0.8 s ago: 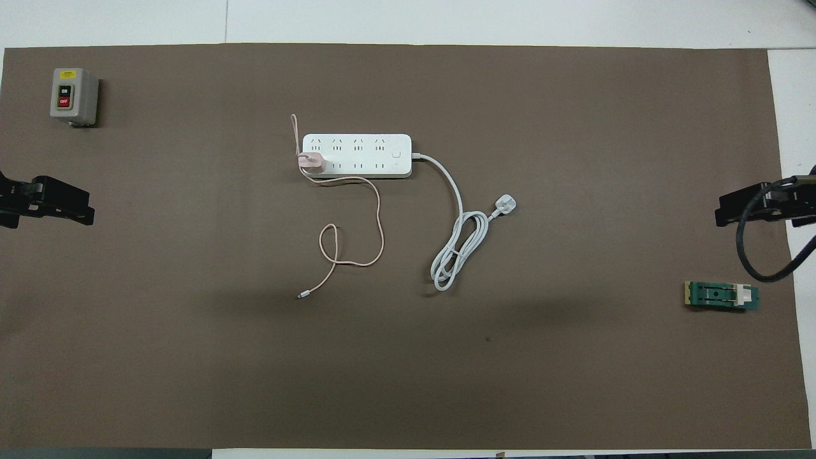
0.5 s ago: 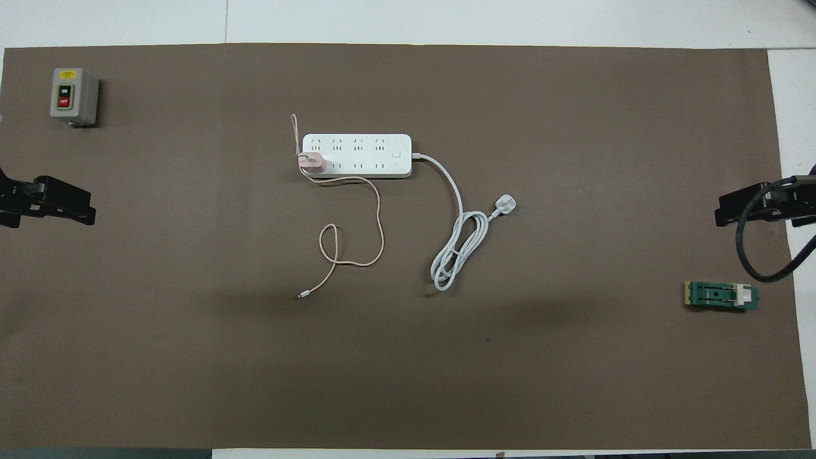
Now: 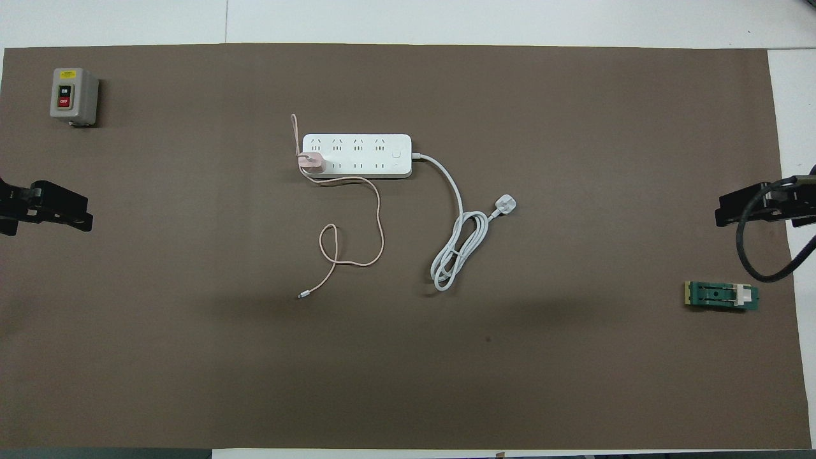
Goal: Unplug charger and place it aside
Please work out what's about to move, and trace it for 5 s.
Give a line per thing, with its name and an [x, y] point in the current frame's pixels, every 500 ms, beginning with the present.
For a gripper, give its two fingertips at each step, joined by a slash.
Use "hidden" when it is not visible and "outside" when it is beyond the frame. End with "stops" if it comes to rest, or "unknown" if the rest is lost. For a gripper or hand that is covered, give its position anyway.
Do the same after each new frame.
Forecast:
robot's left gripper: [85, 223]/[14, 228] [113, 207]/[45, 230] [187, 139]/[146, 184] [238, 138]/[228, 188] [278, 148]/[279, 194] [295, 147]/[299, 191] [303, 142]/[308, 184] [311, 153]/[312, 170] [311, 154]/[312, 169] [311, 154]/[312, 170] [302, 145]/[303, 161]
robot's right gripper: [794, 217]/[722, 217] [794, 217]/[722, 217] [724, 224]/[658, 211] [578, 225]/[531, 190] [479, 213]/[451, 171] [430, 208]/[416, 164] [405, 196]/[397, 153] [399, 179]/[392, 137] stops

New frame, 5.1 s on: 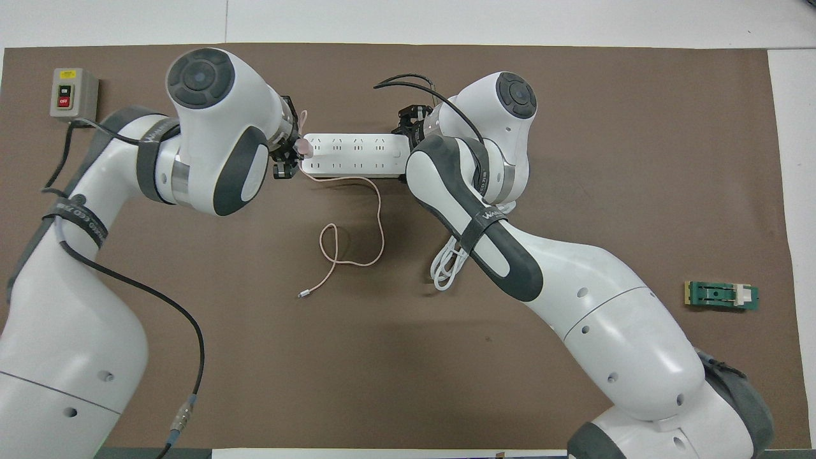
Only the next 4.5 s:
pink charger with cable: [300, 147] [152, 151] [82, 163] [91, 180] [166, 189] stops
robot's left gripper: [292, 137]/[293, 153] [168, 142]/[164, 160] [71, 158]/[62, 175] [85, 171]/[75, 191] [82, 151]/[49, 197] [58, 194]/outside [79, 219]/[11, 228] [70, 217]/outside [74, 218]/[4, 224] [97, 218]/[29, 223]
robot's right gripper: [403, 176]/[397, 136] [403, 176]/[397, 136] [406, 169]/[399, 126] [450, 158]/[439, 109] [522, 159]/[496, 108] [612, 155]/[563, 117] [719, 134]/[652, 120] [801, 128]/[724, 137] outside/[748, 202] outside/[742, 216]

